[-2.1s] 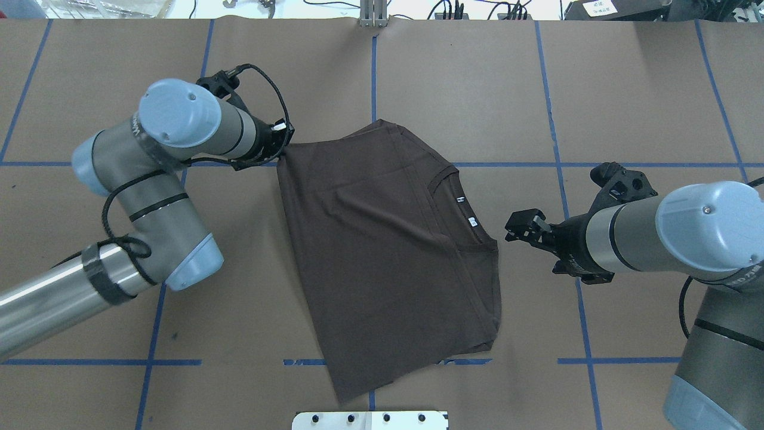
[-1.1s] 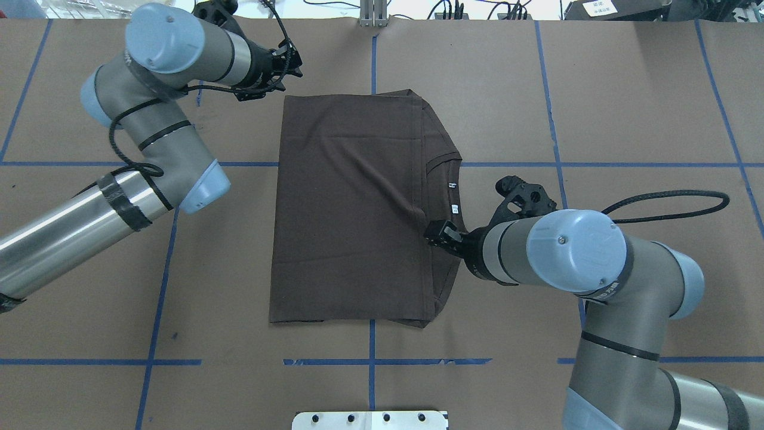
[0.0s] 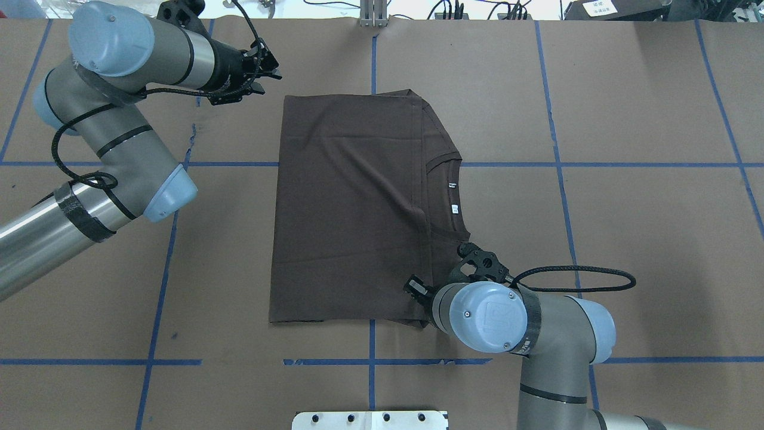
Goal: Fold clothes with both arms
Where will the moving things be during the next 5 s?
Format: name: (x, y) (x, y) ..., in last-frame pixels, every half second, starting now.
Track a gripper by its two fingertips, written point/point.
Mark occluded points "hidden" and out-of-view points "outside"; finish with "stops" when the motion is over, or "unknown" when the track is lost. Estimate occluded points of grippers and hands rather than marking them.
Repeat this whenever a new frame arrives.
dark brown T-shirt: (363, 207) (363, 207) (363, 207) (363, 207) (368, 213) (373, 220) (378, 227) (380, 228) stops
robot's left gripper: (263, 89)/(279, 76) (263, 89)/(279, 75) (263, 90)/(279, 75) (263, 90)/(279, 75) (264, 89)/(279, 75) (258, 103)/(273, 88) (278, 200)/(295, 181) (290, 319)/(309, 301) (289, 353)/(308, 336) stops
robot's right gripper: (417, 293)/(444, 313) (423, 298)/(444, 313) (423, 299)/(445, 315) (432, 306)/(441, 312) (432, 307)/(432, 307) (437, 305)/(437, 305) (456, 324)/(456, 324) (458, 330)/(458, 331) stops

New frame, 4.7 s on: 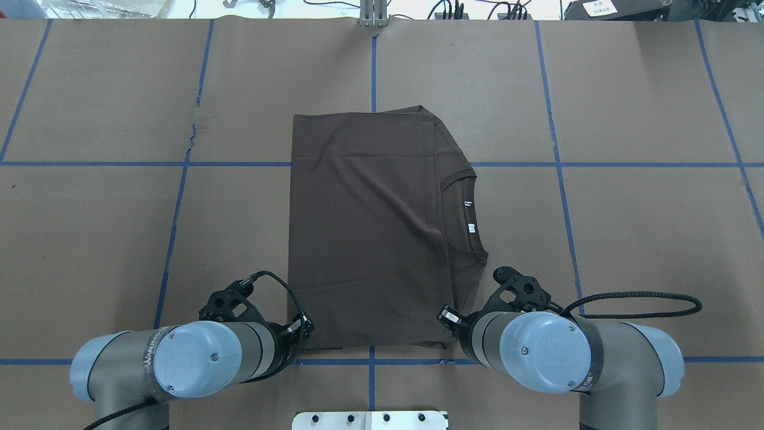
dark brown T-shirt: (380, 228) (384, 235) (388, 242) (393, 248) (393, 229) (393, 209) (393, 203) (394, 201) (390, 195) stops
robot's left gripper: (286, 349)/(306, 333) (286, 348)/(304, 333) (296, 341)/(296, 340) (305, 346)/(306, 346) (297, 284)/(298, 284) (299, 207)/(300, 206) (298, 180)/(299, 180) (305, 166)/(306, 166) (289, 132)/(294, 128) (267, 107)/(293, 87) (205, 106)/(244, 91)
robot's right gripper: (459, 331)/(459, 331) (459, 331)/(459, 331) (459, 331)/(459, 331) (477, 353)/(478, 353) (477, 286)/(477, 286) (469, 211)/(469, 212) (471, 192)/(471, 192) (468, 175)/(468, 175) (450, 125)/(457, 129) (477, 63)/(514, 77) (556, 46)/(599, 57)

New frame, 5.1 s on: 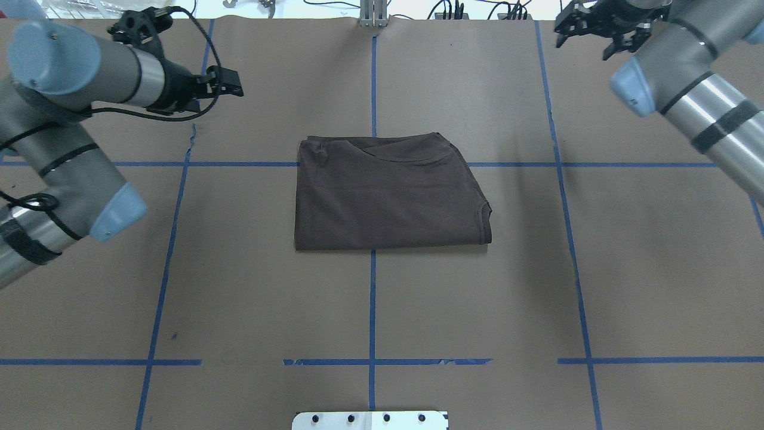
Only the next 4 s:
robot's left gripper: (180, 104)/(221, 93) outside/(35, 79) outside outside outside outside outside outside outside
robot's right gripper: (585, 39)/(629, 49) outside outside outside outside outside outside outside outside

